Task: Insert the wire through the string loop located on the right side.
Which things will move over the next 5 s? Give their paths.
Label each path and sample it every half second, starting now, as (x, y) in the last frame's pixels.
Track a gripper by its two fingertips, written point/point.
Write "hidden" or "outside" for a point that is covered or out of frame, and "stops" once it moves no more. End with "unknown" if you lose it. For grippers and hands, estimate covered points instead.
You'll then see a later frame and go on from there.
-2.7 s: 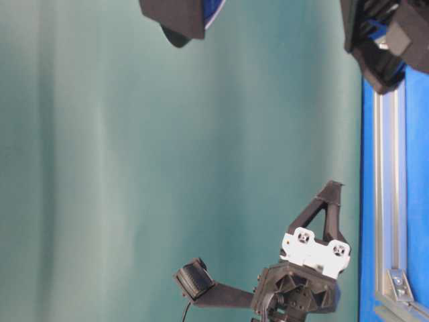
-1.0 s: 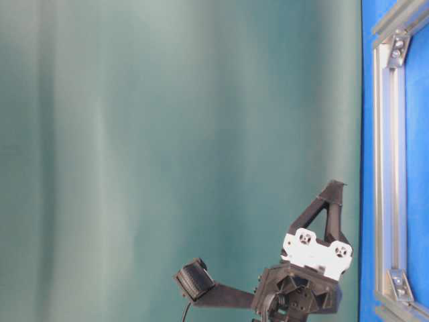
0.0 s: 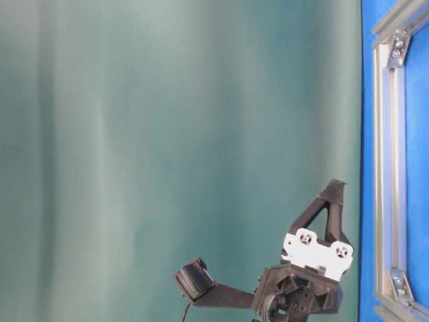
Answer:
left gripper: (342, 182)/(338, 180) (342, 182)/(338, 180) (342, 182)/(338, 180) (342, 182)/(338, 180) (342, 182)/(338, 180) (342, 182)/(338, 180) (342, 181)/(338, 180) outside outside outside (422, 13)/(417, 11)

